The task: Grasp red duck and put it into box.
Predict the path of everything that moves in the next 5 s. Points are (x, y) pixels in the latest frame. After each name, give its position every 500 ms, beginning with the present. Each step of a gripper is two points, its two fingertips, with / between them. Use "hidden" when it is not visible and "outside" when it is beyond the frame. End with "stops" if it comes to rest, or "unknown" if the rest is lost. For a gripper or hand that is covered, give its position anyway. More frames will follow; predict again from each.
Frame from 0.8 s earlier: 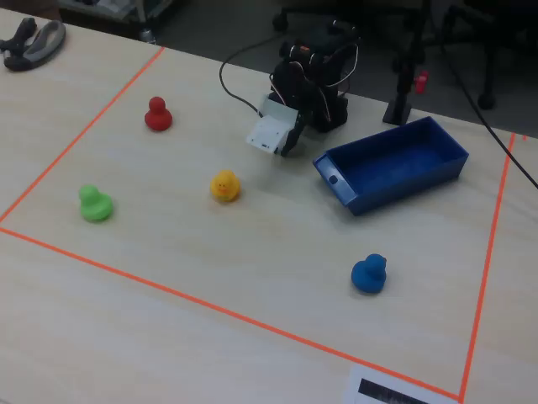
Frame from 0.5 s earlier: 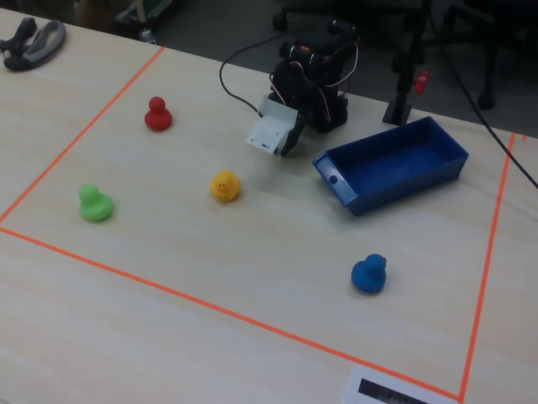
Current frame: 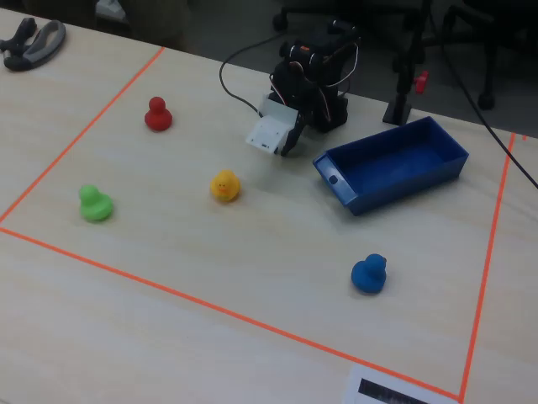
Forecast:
gripper: (278, 155)/(279, 156) (278, 155)/(279, 156) (278, 155)/(279, 156) (281, 157)/(282, 158) (264, 148)/(264, 148) (189, 84)/(195, 100) (130, 25)/(121, 40) (121, 35)/(106, 54) (130, 44)/(118, 67) (134, 70)/(125, 94) (140, 90)/(134, 116)

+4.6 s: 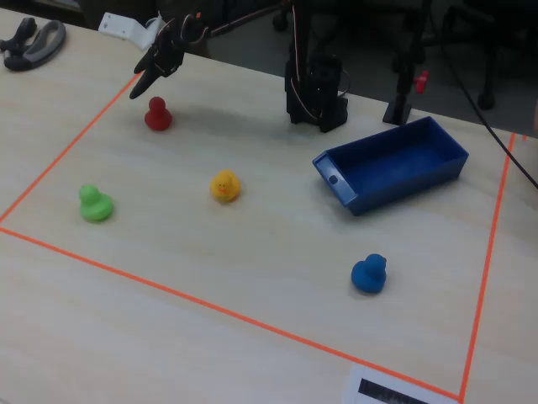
red duck: (158, 115) (158, 115) (157, 115) (156, 113) (151, 100) (207, 96) (317, 129) (361, 138) (373, 154) (374, 164) (374, 164)
gripper: (135, 74)/(126, 99) (143, 93)/(138, 119) (155, 101)/(154, 129) (160, 115)/(160, 129) (155, 107)/(154, 112) (195, 95)/(194, 98) (319, 133)/(323, 137) (362, 136)/(369, 140) (359, 136)/(393, 150) (296, 122)/(296, 122) (262, 126)/(262, 126)

